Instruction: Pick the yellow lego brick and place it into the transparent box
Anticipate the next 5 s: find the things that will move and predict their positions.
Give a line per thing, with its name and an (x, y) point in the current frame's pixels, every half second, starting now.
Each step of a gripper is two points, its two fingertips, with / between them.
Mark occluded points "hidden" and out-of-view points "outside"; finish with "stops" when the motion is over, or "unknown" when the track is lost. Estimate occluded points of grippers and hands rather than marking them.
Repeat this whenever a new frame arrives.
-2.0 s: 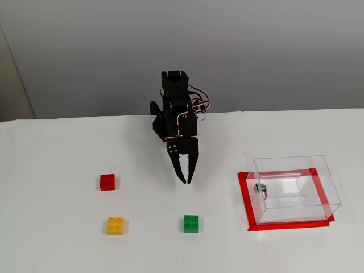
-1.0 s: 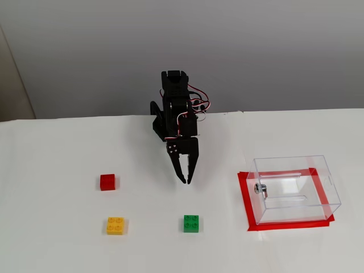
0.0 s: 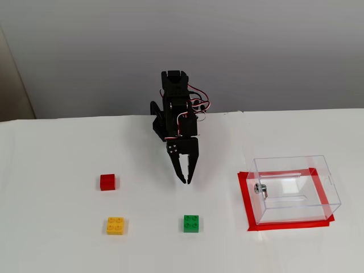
black robot gripper: (185, 183)/(189, 184) (184, 179)/(188, 179) (183, 174)/(187, 175) (181, 170)/(185, 171) (153, 176)/(157, 178) (128, 184)/(131, 187) (119, 198)/(122, 201) (120, 217)/(123, 220) (114, 217)/(116, 219) (108, 208)/(114, 215) (97, 195)/(117, 218)

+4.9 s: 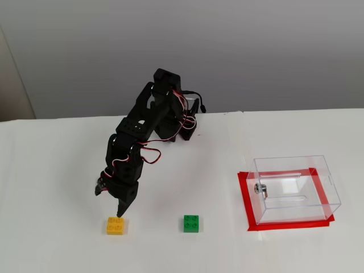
black robot gripper: (97, 195)/(119, 217) (96, 197)/(110, 223) (104, 203)/(107, 228) (108, 206)/(104, 231) (111, 210)/(107, 234) (115, 215)/(110, 238) (114, 217)/(107, 240) (114, 217)/(107, 240) (115, 219)/(108, 240) (115, 220)/(109, 240) (117, 224)/(111, 242)

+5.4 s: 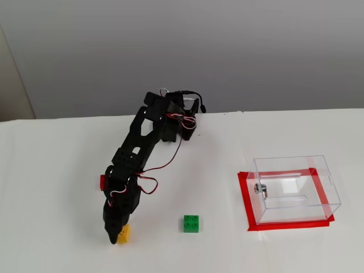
yellow lego brick: (121, 233) (174, 212) (227, 191) (280, 171) (283, 170) (285, 169) (287, 168) (274, 192) (311, 198) stops
black robot gripper: (119, 227)/(114, 244) (170, 211)/(173, 221) (221, 195)/(232, 197) (271, 180)/(292, 174) (275, 180)/(293, 172) (278, 179)/(295, 170) (281, 179)/(296, 168) (272, 184)/(296, 170) (271, 187)/(299, 170) (276, 183)/(297, 170) (247, 167)/(251, 167)

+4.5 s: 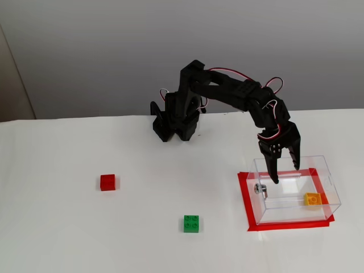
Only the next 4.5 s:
black robot gripper: (276, 183)/(297, 170) (247, 167)/(251, 167) (202, 157)/(206, 158) (188, 165)/(192, 166) (187, 173)/(191, 174) (185, 176)/(189, 177) stops

